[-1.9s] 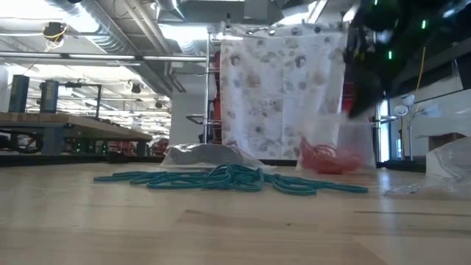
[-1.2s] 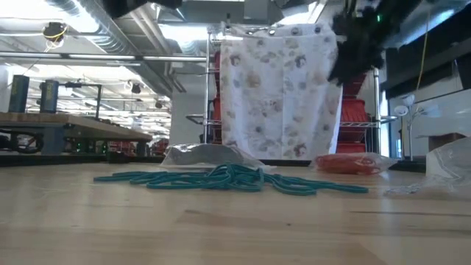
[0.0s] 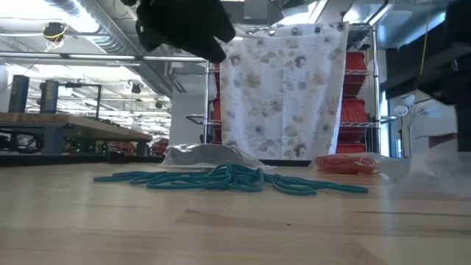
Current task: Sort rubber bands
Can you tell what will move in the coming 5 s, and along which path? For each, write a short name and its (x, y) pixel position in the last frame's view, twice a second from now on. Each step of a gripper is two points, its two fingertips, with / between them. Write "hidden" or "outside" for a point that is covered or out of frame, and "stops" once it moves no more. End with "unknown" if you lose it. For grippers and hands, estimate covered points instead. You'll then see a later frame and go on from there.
empty clear zip bag: (431, 171) (414, 81) (394, 58) (388, 53) (387, 52) (385, 52) (384, 52) stops
robot's left gripper: (224, 59)/(232, 40) (241, 41)/(252, 16) (274, 36)/(292, 4) (292, 17)/outside (281, 45)/(298, 15) (278, 61)/(296, 34) (296, 62)/(315, 29) (293, 66)/(307, 43) (277, 64)/(289, 43) (280, 78)/(294, 58) (273, 84)/(286, 66)
robot's right gripper: outside (425, 70)/(423, 71) (386, 21)/(386, 21) (381, 29)/(381, 29) stops

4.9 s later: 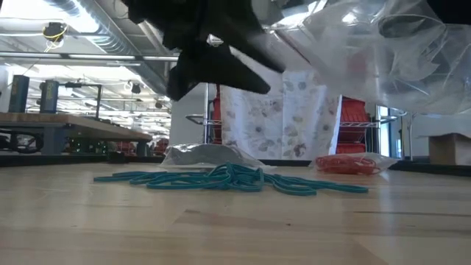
empty clear zip bag: (384, 56) (385, 54) (386, 54) (385, 54) (384, 55) (383, 56) (380, 60) (355, 165) (361, 90) (362, 143) (364, 165)
robot's left gripper: (271, 89)/(284, 71) (283, 63)/(296, 42) (280, 58)/(293, 36) (284, 63)/(297, 41) (285, 75)/(299, 54) (298, 89)/(313, 68) (306, 81)/(320, 58) (299, 65)/(312, 40) (268, 79)/(279, 61) (258, 111)/(270, 96) (249, 122)/(261, 110)
robot's right gripper: (382, 32)/(382, 32) (382, 32)/(382, 32) (382, 32)/(382, 32) (382, 32)/(382, 32) (382, 32)/(382, 32) (382, 32)/(382, 32) (378, 43)/(378, 43) (337, 150)/(337, 150) (366, 78)/(341, 76) (337, 116)/(321, 111) (326, 103)/(317, 99)

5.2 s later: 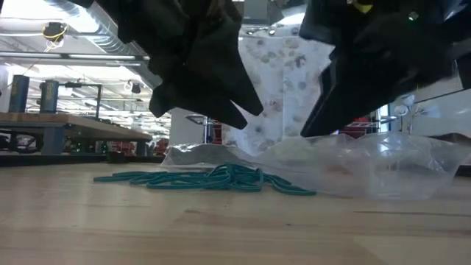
empty clear zip bag: (365, 166) (379, 173) (378, 171) (374, 164) (369, 157) (356, 162) (344, 168) (362, 167) (375, 164) stops
robot's left gripper: (246, 124)/(260, 113) (254, 117)/(269, 103) (269, 165)/(285, 154) (284, 169)/(295, 162) (273, 142)/(273, 142) (272, 17)/(272, 17) (260, 6)/(260, 6) (248, 98)/(260, 88) (247, 134)/(268, 123) (258, 141)/(278, 131) (261, 134)/(282, 121)
robot's right gripper: (310, 139)/(306, 137) (338, 175)/(329, 168) (338, 175)/(326, 166) (337, 174)/(325, 165) (343, 115)/(328, 113) (328, 23)/(312, 33) (298, 100)/(295, 93) (340, 162)/(330, 155) (356, 193)/(344, 182) (349, 191)/(338, 180) (348, 191)/(338, 180)

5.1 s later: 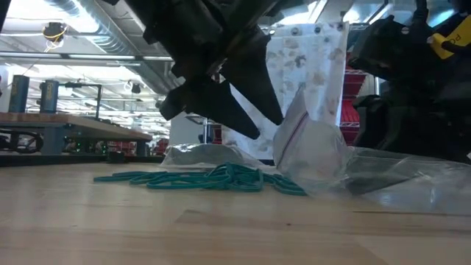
empty clear zip bag: (374, 163) (372, 166) (370, 166) (373, 164) (377, 160) (373, 164) (366, 171) (370, 151) (372, 125) (372, 131) (370, 142)
robot's left gripper: (259, 136)/(280, 123) (259, 148)/(280, 137) (255, 151)/(276, 141) (255, 164)/(276, 155) (285, 160)/(308, 145) (277, 183)/(300, 172) (288, 179)/(296, 176) (289, 97)/(289, 97) (297, 75)/(297, 75) (310, 90)/(310, 90) (310, 90)/(310, 90)
robot's right gripper: (348, 191)/(338, 180) (348, 190)/(338, 180) (348, 190)/(337, 180) (348, 190)/(337, 180) (346, 189)/(336, 178) (344, 187)/(335, 177) (340, 195)/(331, 184) (363, 56)/(344, 64) (352, 42)/(326, 48) (311, 66)/(293, 57) (330, 99)/(307, 87)

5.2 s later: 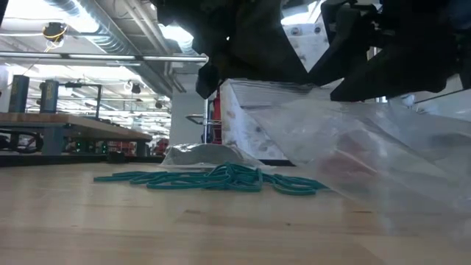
empty clear zip bag: (369, 147) (369, 147) (369, 151) (350, 180) (350, 180) (357, 171) (364, 162) (390, 160) (383, 172) (383, 174) (378, 174)
robot's left gripper: (310, 90)/(310, 90) (310, 90)/(310, 90) (309, 91)/(309, 91) (311, 89)/(311, 89) (302, 100)/(303, 99) (268, 140)/(283, 131) (294, 121)/(311, 103) (334, 164)/(358, 140) (278, 110)/(284, 105) (320, 118)/(320, 123) (338, 111)/(337, 118)
robot's right gripper: (330, 99)/(307, 87) (331, 98)/(308, 86) (335, 98)/(309, 83) (333, 101)/(327, 98) (336, 101)/(330, 103) (412, 148)/(373, 157) outside/(431, 217) (336, 125)/(322, 114) (389, 122)/(363, 123) (379, 173)/(361, 169) (359, 180)/(346, 174)

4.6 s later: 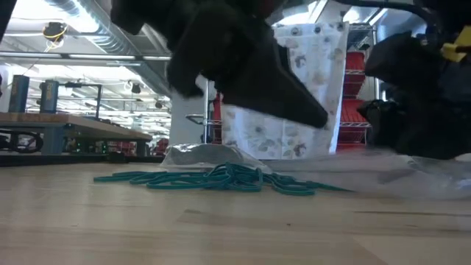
robot's left gripper: (324, 119)/(324, 125) (340, 115)/(338, 122) (343, 130)/(339, 142) (347, 137)/(340, 154) (359, 125)/(350, 145) (360, 126)/(349, 148) (360, 125)/(350, 147) (363, 121)/(352, 144) (363, 139)/(349, 164) (365, 134)/(354, 157) (344, 164)/(341, 168)
robot's right gripper: (376, 179)/(359, 173) (359, 180)/(346, 174) stops

